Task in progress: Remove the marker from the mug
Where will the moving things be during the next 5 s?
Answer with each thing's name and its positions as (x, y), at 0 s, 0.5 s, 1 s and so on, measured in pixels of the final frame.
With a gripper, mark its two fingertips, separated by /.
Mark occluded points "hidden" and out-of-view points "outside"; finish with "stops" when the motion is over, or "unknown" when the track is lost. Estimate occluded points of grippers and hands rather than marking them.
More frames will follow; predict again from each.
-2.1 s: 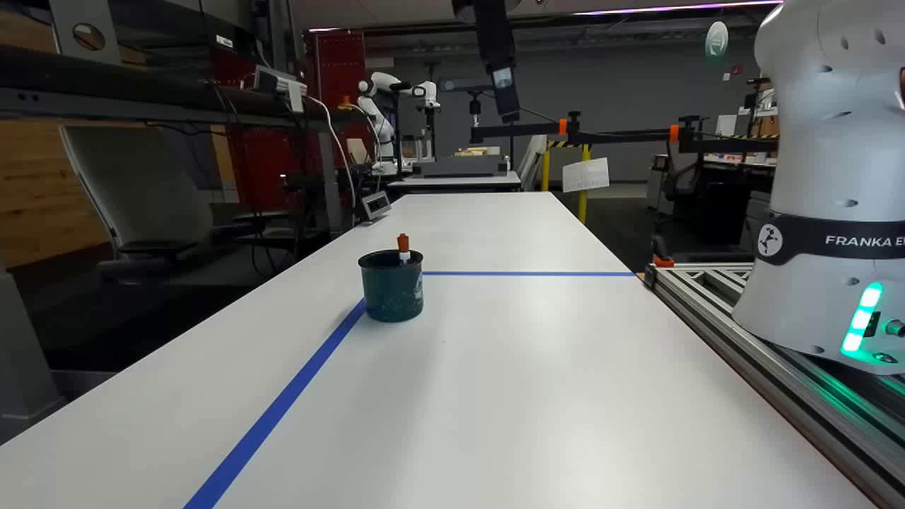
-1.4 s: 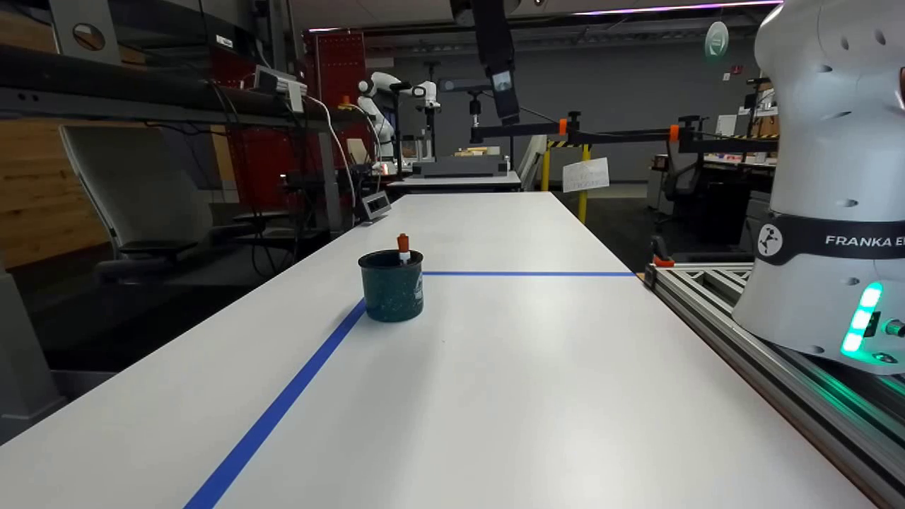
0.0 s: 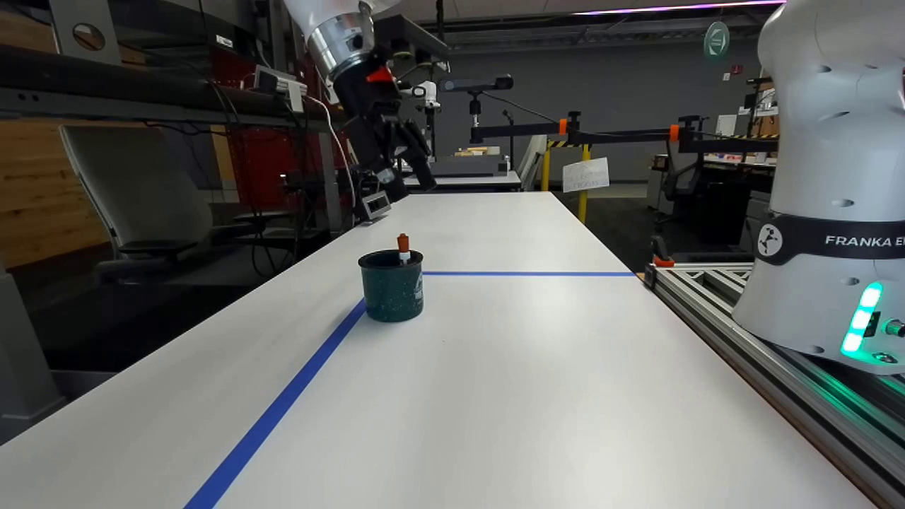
white marker with red cap: (404, 273) (404, 273) (404, 273) (404, 273) (404, 273) (404, 273) (402, 272) (393, 258) (378, 219) (378, 198) (387, 245)
gripper: (431, 189)/(405, 198) (428, 202)/(398, 216) (430, 216)/(399, 231) (423, 229)/(391, 245) (419, 236)/(388, 252) (417, 245)/(397, 256) (412, 252)/(405, 255) (404, 241)/(397, 244) (385, 198)/(378, 200) (389, 175)/(382, 175) (404, 228)/(400, 228)

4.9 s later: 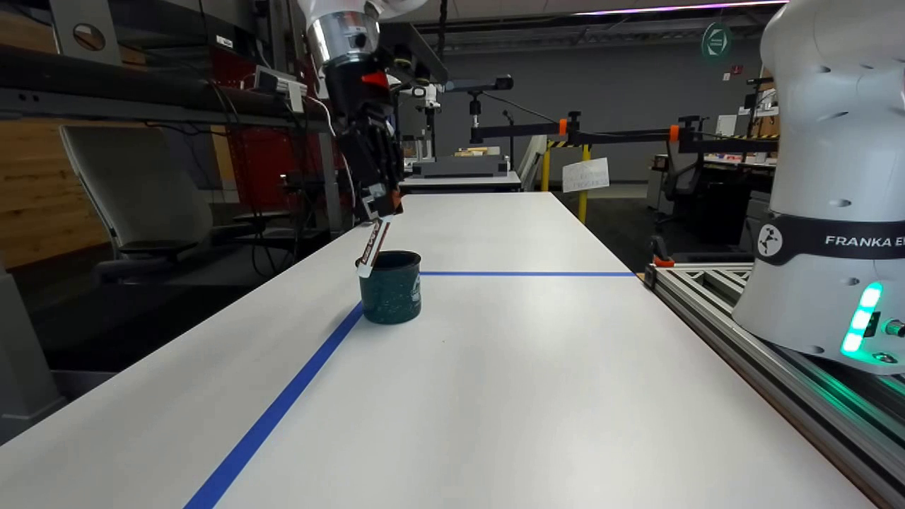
white marker with red cap: (380, 235) (406, 274) (423, 298) (425, 317) (412, 326) (423, 329) stops
gripper: (396, 214)/(391, 214) (426, 256)/(423, 256) (444, 280)/(445, 281) (444, 299)/(447, 301) (434, 315)/(437, 318) (450, 330)/(453, 335) (451, 330)/(452, 336) (455, 323)/(458, 339) (445, 289)/(441, 316) (437, 255)/(418, 278) (437, 254)/(417, 277)

